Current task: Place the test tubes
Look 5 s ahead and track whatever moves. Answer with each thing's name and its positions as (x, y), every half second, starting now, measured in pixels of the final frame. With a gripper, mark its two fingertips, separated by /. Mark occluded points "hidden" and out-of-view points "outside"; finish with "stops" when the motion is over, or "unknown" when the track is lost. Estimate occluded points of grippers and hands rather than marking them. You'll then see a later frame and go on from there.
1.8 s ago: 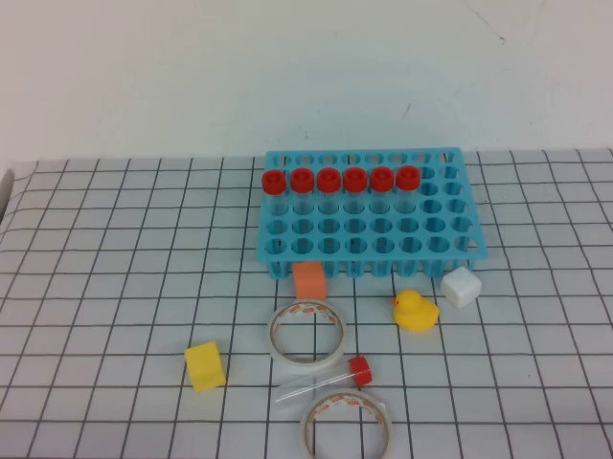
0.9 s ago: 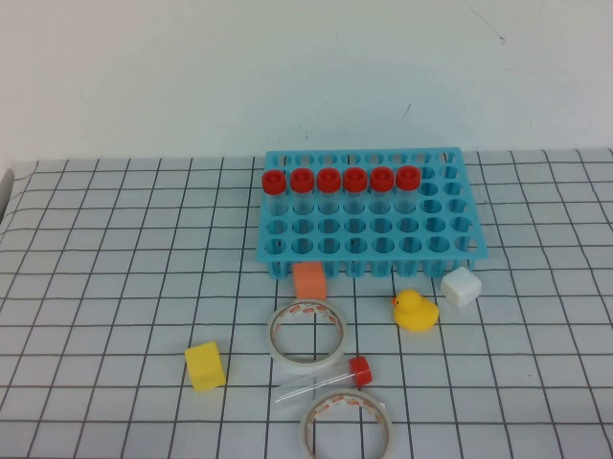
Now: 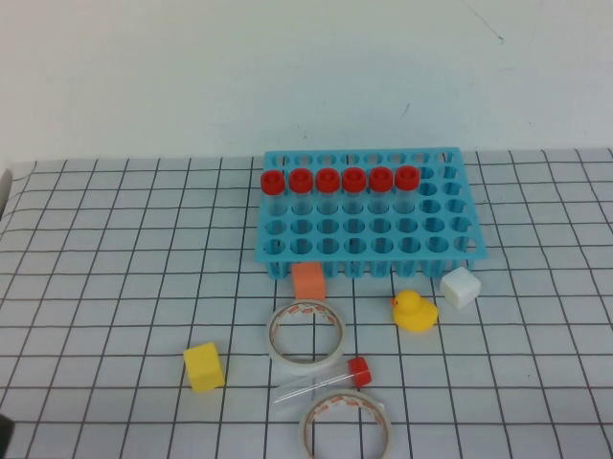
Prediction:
clear test tube with red cap: (323, 382) (323, 382) (323, 382) (323, 382) (323, 382) (323, 381) (323, 381) (324, 370) (321, 309) (297, 292) (277, 251)
left gripper: outside (151, 377)/(153, 363) (184, 403)/(233, 344) (232, 420)/(258, 358) (271, 436)/(278, 371) (280, 436)/(281, 378) (290, 431)/(286, 382) (292, 425)/(287, 378) (289, 384)/(288, 339) (273, 404)/(282, 345) (286, 353)/(283, 301)

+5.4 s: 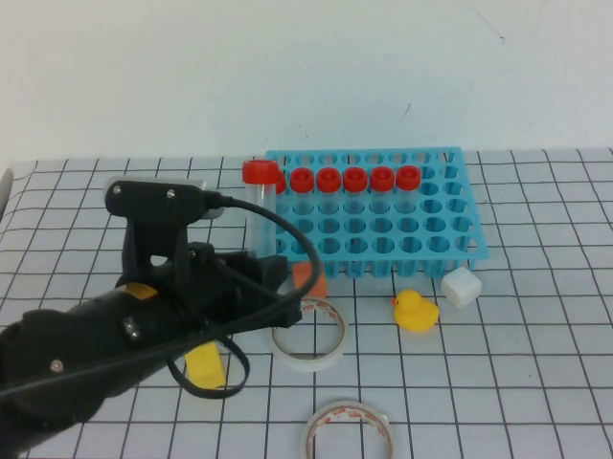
clear test tube with red cap: (261, 218) (282, 205) (303, 192) (308, 187) (306, 184) (359, 157) (467, 147) (550, 202) (595, 219) (607, 218) (530, 184)
left gripper: (297, 312)/(284, 266) (322, 308)/(305, 255) (347, 305)/(326, 244) (353, 303)/(330, 241) (352, 308)/(335, 239) (296, 335)/(287, 234) (110, 355)/(113, 269) (8, 370)/(18, 342) (8, 384)/(15, 363) stops
right gripper: outside outside (304, 146)/(326, 113) (266, 157)/(285, 127) (267, 150)/(283, 128) (321, 123)/(337, 99) (424, 113)/(442, 84) (508, 167)/(533, 139) (562, 179)/(589, 158) (581, 172)/(605, 163) (506, 151)/(533, 140)

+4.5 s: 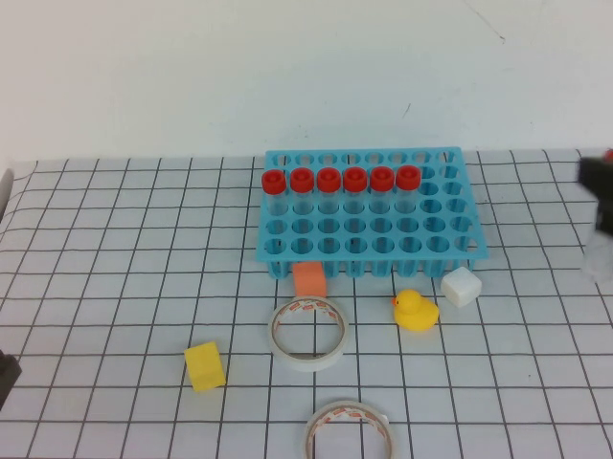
clear test tube with red cap: (607, 218) (530, 184) (452, 150) (446, 160) (441, 168) (439, 174) (437, 179) (433, 192) stops
right gripper: (581, 172)/(605, 163) (506, 151)/(533, 140) (430, 129)/(460, 117) (425, 139)/(454, 126) (420, 147)/(449, 135) (418, 153)/(446, 141) (417, 159)/(443, 147) (449, 96)/(471, 84) outside outside outside

